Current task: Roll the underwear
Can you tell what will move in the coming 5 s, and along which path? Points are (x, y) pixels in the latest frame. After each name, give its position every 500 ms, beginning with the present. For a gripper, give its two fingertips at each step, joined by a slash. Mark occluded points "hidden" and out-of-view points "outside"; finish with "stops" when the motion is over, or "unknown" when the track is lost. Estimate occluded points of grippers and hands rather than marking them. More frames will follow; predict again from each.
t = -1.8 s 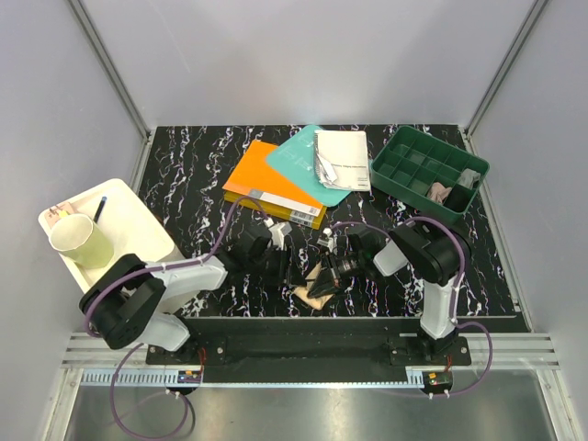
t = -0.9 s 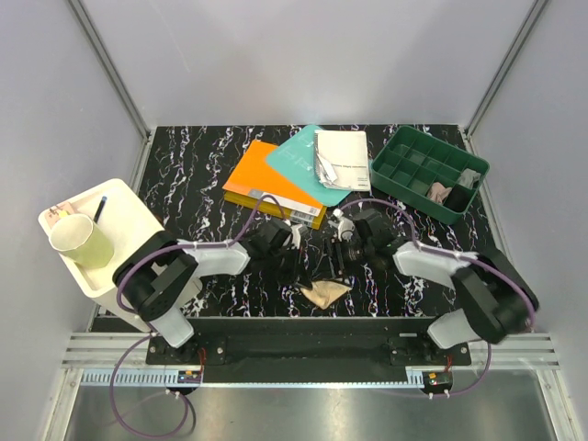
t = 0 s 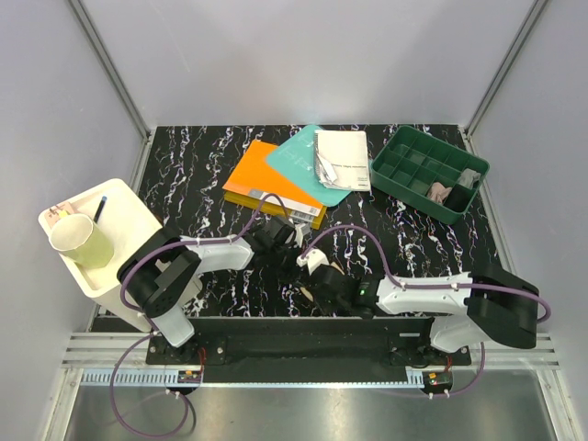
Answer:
beige underwear: (321, 287) (320, 284) (322, 280) (324, 280) (326, 282) (330, 284) (330, 283) (324, 280) (314, 275) (306, 275) (303, 277)
robot's left gripper: (310, 287)/(310, 287) (284, 278)/(302, 276) (283, 269)/(301, 268) (293, 269)/(308, 268) (310, 277)/(314, 277) (319, 276)/(319, 276) (318, 276)/(318, 276) (318, 276)/(318, 276) (302, 274)/(315, 276) (284, 273)/(300, 274) (289, 275)/(298, 276)
robot's right gripper: (316, 301)/(320, 297) (320, 290)/(320, 290) (320, 287)/(320, 287) (323, 290)/(323, 290) (323, 290)/(323, 290) (319, 283)/(334, 286) (327, 288)/(344, 298) (327, 284)/(336, 289) (319, 279)/(320, 279) (308, 280)/(309, 280) (308, 281)/(308, 281)

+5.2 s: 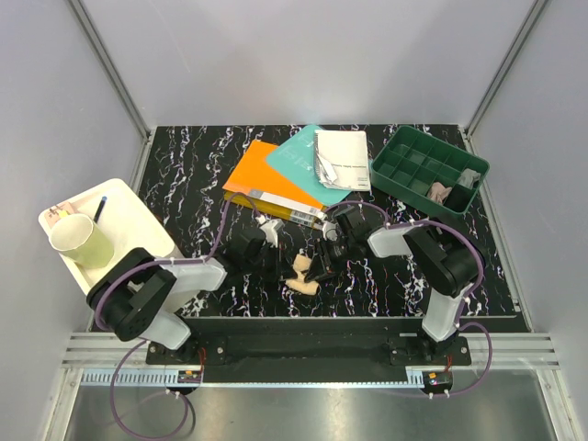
robot's left gripper: (296, 275)/(296, 275) (295, 275)/(295, 275) (294, 276)/(294, 276) (293, 277)/(293, 277) (283, 273)/(293, 271) (272, 271)/(284, 269) (279, 280)/(289, 280) (290, 283)/(292, 283) (295, 277)/(295, 277) stops
robot's right gripper: (306, 281)/(309, 281) (314, 271)/(331, 264) (300, 293)/(311, 278) (300, 294)/(307, 283) (298, 288)/(298, 288) (298, 293)/(298, 293) (299, 292)/(299, 292) (301, 291)/(301, 291) (300, 281)/(310, 283) (308, 271)/(321, 269) (299, 270)/(310, 267)

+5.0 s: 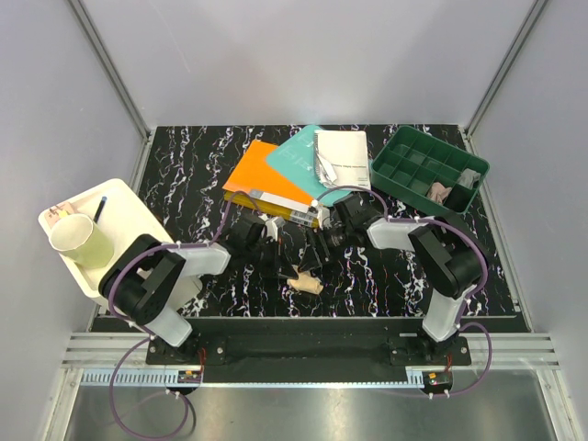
beige underwear: (305, 282) (305, 282) (307, 277) (331, 246) (388, 194) (430, 170) (443, 168) (448, 169) stops
robot's left gripper: (296, 276)/(296, 276) (295, 276)/(295, 276) (281, 274)/(295, 272) (248, 225)/(275, 223) (220, 203)/(251, 200) (214, 209)/(246, 206) (210, 210)/(241, 207) stops
robot's right gripper: (299, 270)/(310, 267) (301, 279)/(304, 278) (304, 276)/(304, 276) (327, 246)/(327, 246) (393, 190)/(393, 190) (439, 161)/(439, 161) (462, 153)/(462, 153) (457, 167)/(457, 167) (452, 175)/(452, 175) (447, 170)/(455, 174) (444, 141)/(464, 150)

